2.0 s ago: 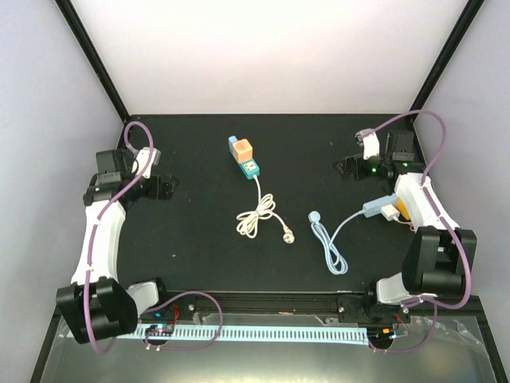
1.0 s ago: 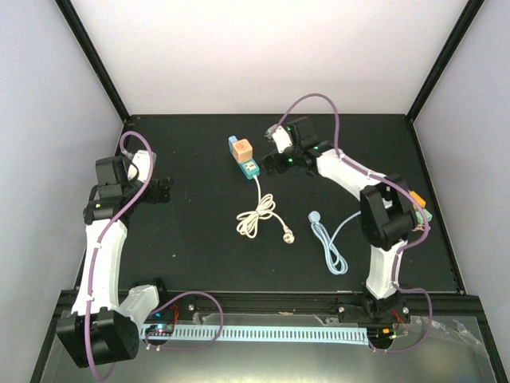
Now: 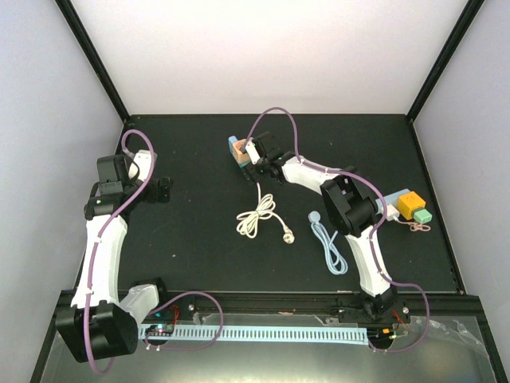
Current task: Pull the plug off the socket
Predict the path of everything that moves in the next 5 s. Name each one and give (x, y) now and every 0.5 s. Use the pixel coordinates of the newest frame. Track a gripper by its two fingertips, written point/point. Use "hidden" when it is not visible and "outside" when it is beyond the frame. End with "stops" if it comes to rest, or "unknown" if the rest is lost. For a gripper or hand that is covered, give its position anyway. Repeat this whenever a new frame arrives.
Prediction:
teal power strip: (245, 161) (245, 161) (244, 163) (233, 190) (230, 214) (234, 227) (236, 231) stops
small blue plug: (233, 143) (233, 143) (231, 146) (217, 177) (212, 206) (215, 223) (218, 227) stops
peach cube adapter: (242, 151) (242, 151) (241, 153) (229, 180) (227, 204) (230, 219) (233, 223) stops
white bundled cord: (262, 215) (262, 215) (262, 215) (269, 239) (278, 254) (285, 262) (287, 266) stops
left gripper: (170, 197)/(174, 181) (169, 197)/(172, 181) (169, 197)/(172, 181) (173, 202)/(179, 188) (174, 211)/(183, 197) (179, 230)/(192, 214) (186, 239)/(199, 227) (190, 250)/(205, 244) (197, 243)/(211, 237) (213, 235)/(214, 223) (216, 233)/(216, 223)
right gripper: (245, 176)/(257, 168) (245, 176)/(257, 170) (246, 176)/(258, 171) (242, 199)/(250, 188) (244, 219)/(249, 207) (251, 231)/(254, 219) (260, 233)/(259, 221) (244, 232)/(247, 219) (234, 236)/(236, 217) (233, 231)/(234, 216) (232, 231)/(234, 216)

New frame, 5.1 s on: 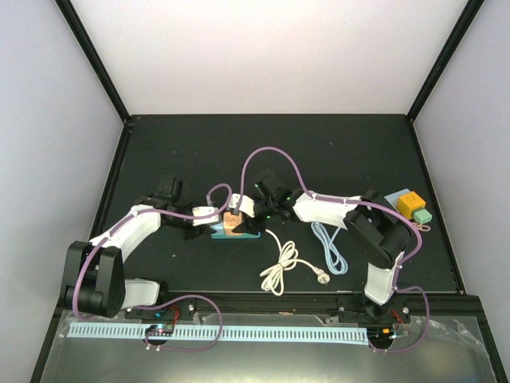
small blue plug: (218, 227) (218, 227) (218, 227) (217, 227) (209, 225) (190, 207) (176, 181) hidden hidden hidden hidden
left gripper: (217, 232)/(217, 223) (218, 232)/(218, 223) (218, 232)/(218, 223) (217, 231)/(217, 222) (208, 229)/(210, 220) (188, 211)/(192, 202) (167, 181)/(173, 172) (154, 169)/(160, 160) (156, 167)/(161, 158) (150, 163)/(154, 153) (158, 167)/(165, 155)

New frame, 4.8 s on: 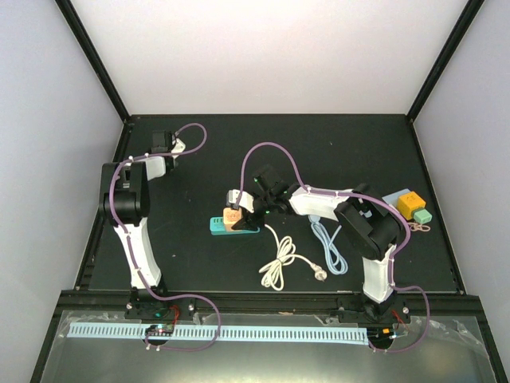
left gripper: (148, 163)/(152, 152) (168, 173)/(179, 159) (174, 174)/(186, 160) (186, 197)/(202, 187) (207, 224)/(221, 216) (225, 227)/(229, 213) (231, 227)/(230, 212) stops
right gripper: (232, 228)/(233, 212) (232, 228)/(233, 212) (237, 233)/(238, 212) (249, 225)/(253, 210) (252, 231)/(254, 215) (250, 232)/(254, 216) (248, 232)/(252, 216) (246, 232)/(250, 216) (243, 232)/(247, 217) stops

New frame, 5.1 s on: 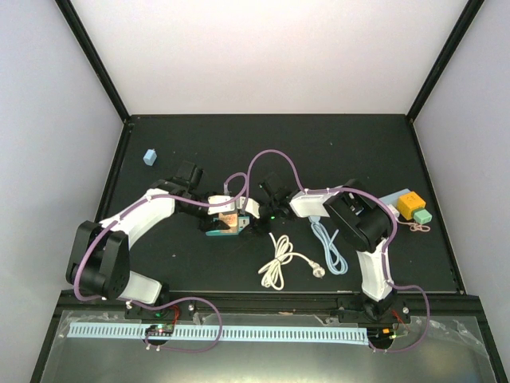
peach cube adapter: (228, 221) (228, 221) (226, 222) (224, 223) (221, 225) (221, 222) (214, 207) (198, 184) (188, 169) (181, 163) (178, 162)
left gripper: (230, 228)/(228, 214) (230, 228)/(228, 214) (228, 229)/(226, 215) (226, 229)/(224, 216) (224, 232)/(221, 218) (223, 229)/(221, 215) (216, 213)/(214, 199) (201, 189)/(200, 175) (187, 173)/(190, 163) (178, 166)/(184, 157) (175, 164)/(182, 156)

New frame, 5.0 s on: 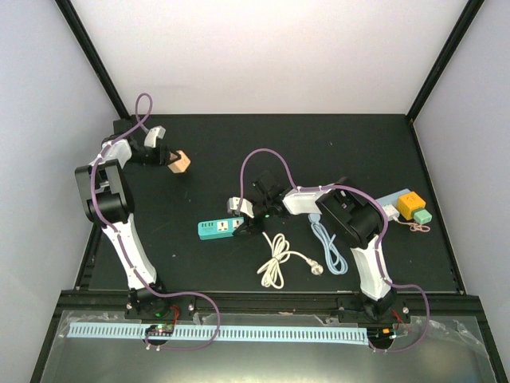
teal power strip: (222, 228) (222, 228) (222, 228) (222, 228) (222, 228) (222, 228) (222, 226) (218, 199) (244, 158) (285, 145) (329, 140)
white bundled cord: (283, 261) (283, 261) (283, 261) (283, 261) (283, 261) (283, 261) (282, 258) (271, 229) (273, 198) (297, 184) (329, 176)
left gripper: (175, 164)/(182, 156) (172, 166)/(179, 157) (169, 172)/(178, 161) (166, 181)/(176, 165) (163, 191)/(177, 172) (164, 199)/(178, 176) (167, 200)/(179, 176) (169, 202)/(179, 177) stops
right gripper: (233, 234)/(236, 218) (233, 234)/(236, 218) (234, 234)/(236, 217) (235, 235)/(237, 216) (247, 233)/(249, 217) (256, 232)/(256, 218) (250, 226)/(250, 219) (245, 201)/(245, 193) (264, 168)/(267, 161) (301, 160)/(305, 153) (342, 160)/(348, 153)

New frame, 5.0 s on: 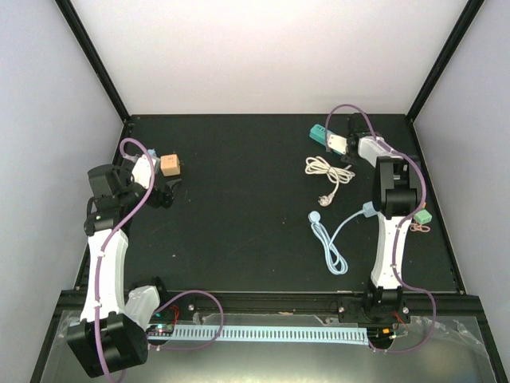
teal power strip: (328, 140) (351, 141) stops
white bundled cord: (329, 176) (344, 178) stops
light blue power strip: (388, 203) (388, 203) (388, 203) (388, 203) (388, 203) (388, 203) (386, 204) (381, 206) (354, 215) (317, 215) (306, 214)
light blue bundled cord: (331, 243) (331, 243) (331, 243) (331, 243) (331, 243) (331, 244) (326, 243) (314, 239) (284, 236) (243, 221) (230, 216)
yellow cube adapter: (411, 205) hidden (411, 205) hidden (411, 205) (411, 205) (410, 206) (406, 208) hidden (330, 226) (325, 225)
mint green plug: (422, 216) hidden (422, 216) hidden hidden (422, 216) (422, 216) hidden hidden (332, 242) (327, 241)
white charger with pink cable: (390, 213) (390, 213) (390, 213) (390, 213) hidden hidden hidden hidden (357, 227) (315, 227) (303, 225)
right gripper: (342, 160)/(347, 153) (359, 163)/(366, 156) (356, 183)/(362, 169) (347, 222)/(348, 207) (338, 228)/(339, 214) (343, 235)/(343, 222) (343, 238)/(342, 226) (335, 237)/(334, 228) (303, 232)/(302, 224) (258, 217)/(259, 209) (238, 212)/(239, 204)

